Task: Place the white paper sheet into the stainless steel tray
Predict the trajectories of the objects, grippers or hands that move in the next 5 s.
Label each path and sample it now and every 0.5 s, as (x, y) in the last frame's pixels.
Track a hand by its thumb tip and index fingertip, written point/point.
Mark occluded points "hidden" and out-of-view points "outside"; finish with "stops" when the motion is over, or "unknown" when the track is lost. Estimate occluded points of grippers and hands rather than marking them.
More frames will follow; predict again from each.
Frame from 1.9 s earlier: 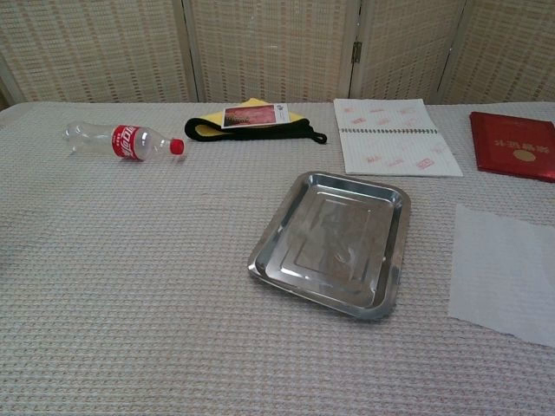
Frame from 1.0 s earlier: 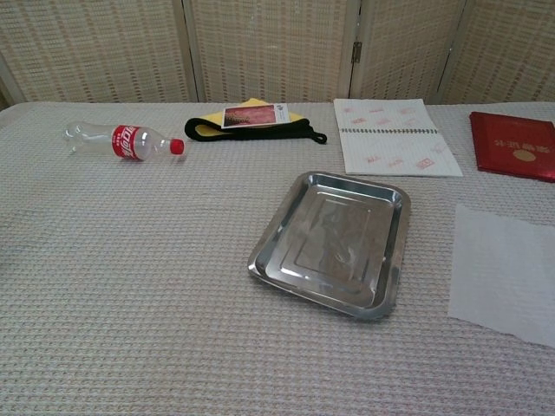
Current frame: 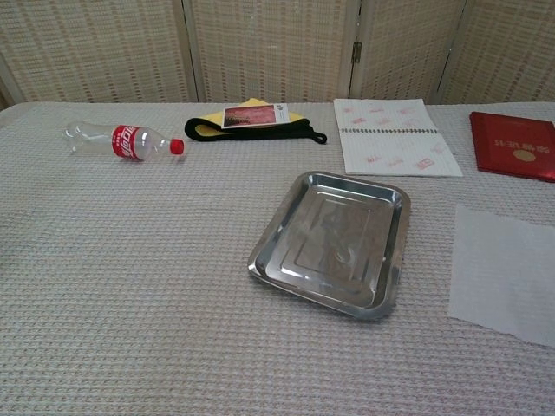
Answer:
white paper sheet: (512, 273) (512, 273) (507, 270) (498, 270) (497, 243) (470, 163) (388, 75) (347, 191) (352, 226) (340, 230) (338, 236)
five-fingered robot hand: outside outside (553, 289)/(539, 253) (553, 278)/(537, 268) (553, 237)/(544, 231) (520, 149)/(521, 135) (434, 62)/(441, 39) (392, 174)/(387, 167) (403, 211)/(391, 208) (392, 214)/(374, 203) (390, 219)/(343, 173)

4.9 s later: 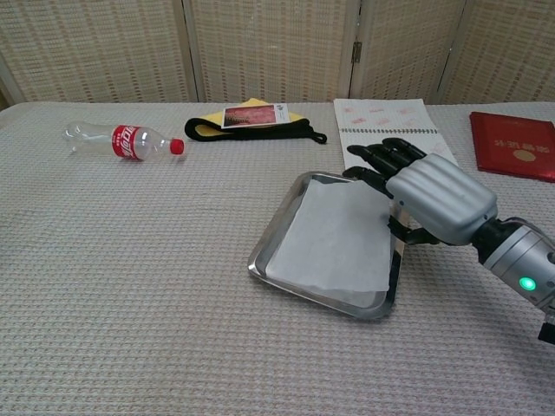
white paper sheet: (337, 237) (339, 235) (342, 235) (344, 242) (336, 242) (336, 242) (336, 242) (327, 240) (321, 239) stops
five-fingered robot hand: (389, 218)/(343, 173) (392, 219)/(343, 173) (395, 221)/(343, 174) (399, 224)/(343, 173) (397, 219)/(338, 167) (449, 232)/(382, 184) (459, 263)/(397, 233) (441, 264)/(384, 234) (432, 257)/(376, 226) (403, 254)/(351, 222) (396, 264)/(347, 234)

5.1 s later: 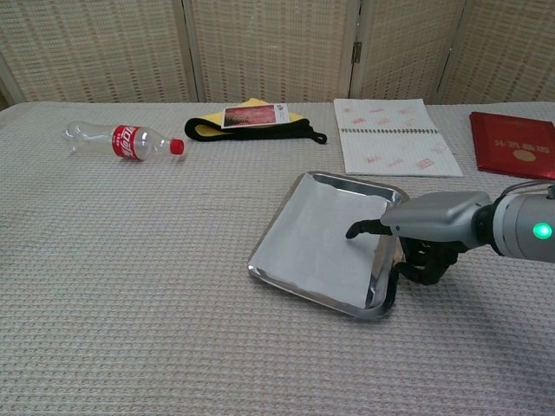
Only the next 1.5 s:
five-fingered robot hand: (396, 266)/(348, 237) (404, 260)/(356, 232) (438, 216)/(389, 173) outside

